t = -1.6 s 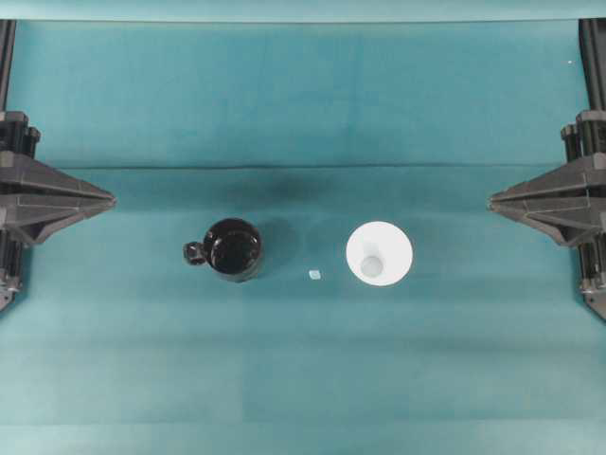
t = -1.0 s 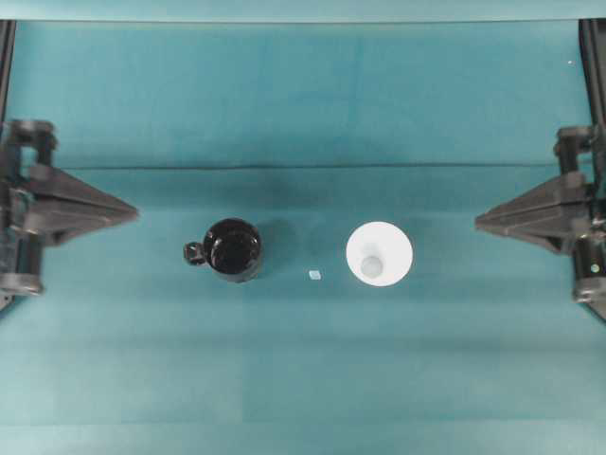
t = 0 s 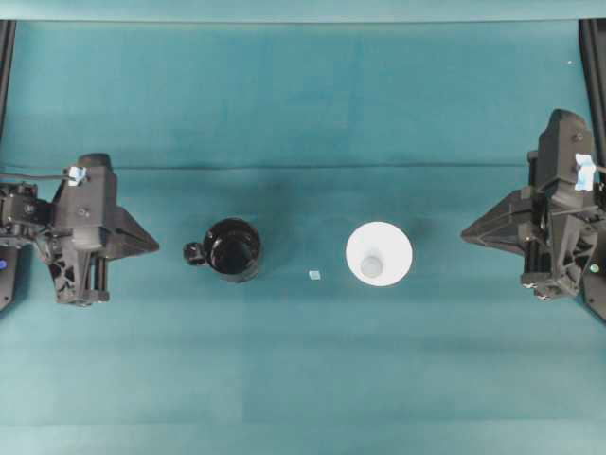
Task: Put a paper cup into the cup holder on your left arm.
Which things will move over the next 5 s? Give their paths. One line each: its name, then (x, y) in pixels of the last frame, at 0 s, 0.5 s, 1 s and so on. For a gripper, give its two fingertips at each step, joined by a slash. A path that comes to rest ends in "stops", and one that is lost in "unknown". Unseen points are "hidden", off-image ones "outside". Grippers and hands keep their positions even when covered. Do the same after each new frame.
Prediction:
black cup holder with handle: (229, 250) (229, 250) (229, 250) (229, 250) (229, 250) (231, 249) (233, 249) (245, 248) (289, 244) (300, 246) (307, 247)
robot's left gripper: (157, 245)/(157, 247) (160, 243)/(160, 245) (159, 218)/(163, 270) (183, 228)/(186, 283) (202, 233)/(206, 287) (194, 228)/(199, 273) (203, 241)/(204, 258) (210, 239)/(211, 257) (261, 233)/(262, 251) (270, 236)/(270, 255) (276, 238)/(276, 256)

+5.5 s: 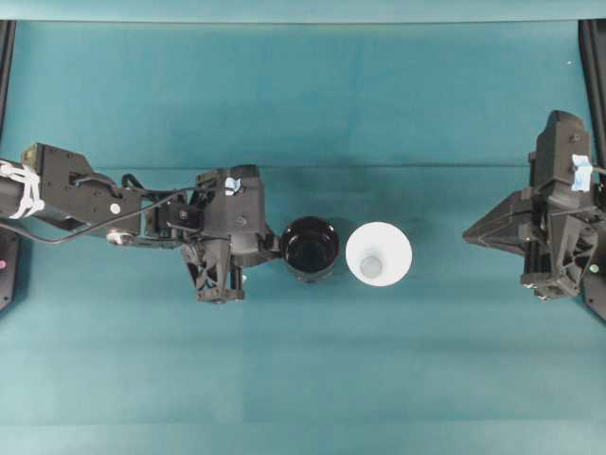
robot's left gripper: (277, 240)/(277, 258) (276, 241)/(276, 258) (279, 241)/(280, 258) (278, 241)/(278, 259) (278, 222)/(279, 277) (275, 224)/(276, 277) (258, 221)/(259, 275) (236, 219)/(237, 274) stops
robot's right gripper: (471, 237)/(471, 234) (471, 237)/(471, 235) (471, 237)/(471, 234) (471, 237)/(471, 234) (472, 238)/(472, 235) (472, 238)/(473, 236) (470, 241)/(471, 238) (408, 232)/(410, 224) (394, 244)/(413, 186) (372, 259)/(389, 205) (372, 249)/(387, 206)

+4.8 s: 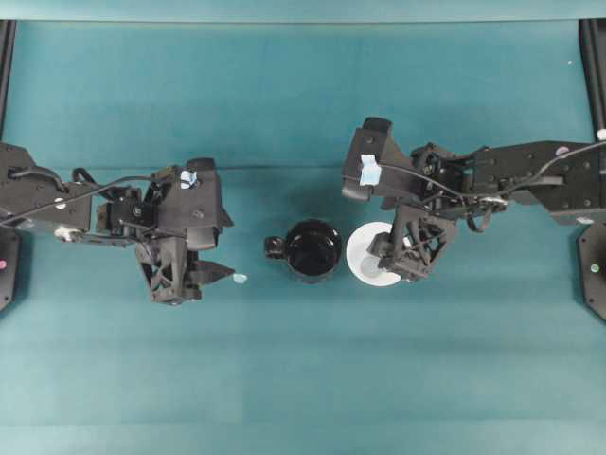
white paper cup: (379, 253) (379, 254) (382, 257) (387, 253) (356, 236) (327, 230) (315, 236) (311, 242) stops
robot's right gripper: (370, 255)/(388, 202) (381, 233)/(384, 224) (384, 230)/(384, 230) (409, 230)/(409, 229) (374, 208)/(374, 208) (338, 198)/(338, 198) (330, 212)/(330, 212) (328, 217)/(328, 217) (327, 219)/(327, 219) (325, 220)/(327, 217) (317, 241)/(340, 199)

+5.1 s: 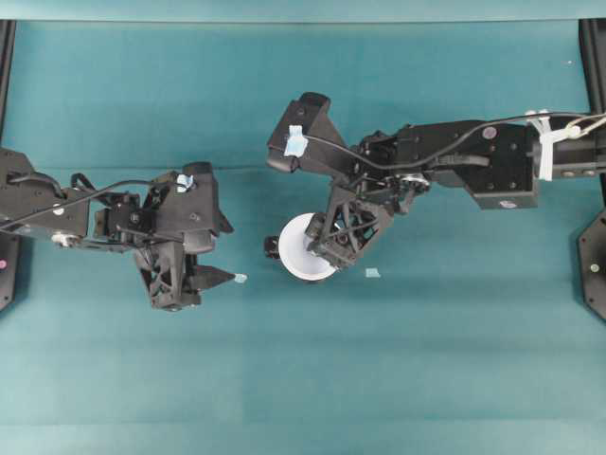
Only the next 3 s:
robot's right gripper: (316, 243)/(341, 197) (315, 243)/(340, 196) (328, 245)/(352, 196) (360, 255)/(370, 197) (383, 257)/(388, 199) (391, 258)/(396, 199) (391, 258)/(396, 199)

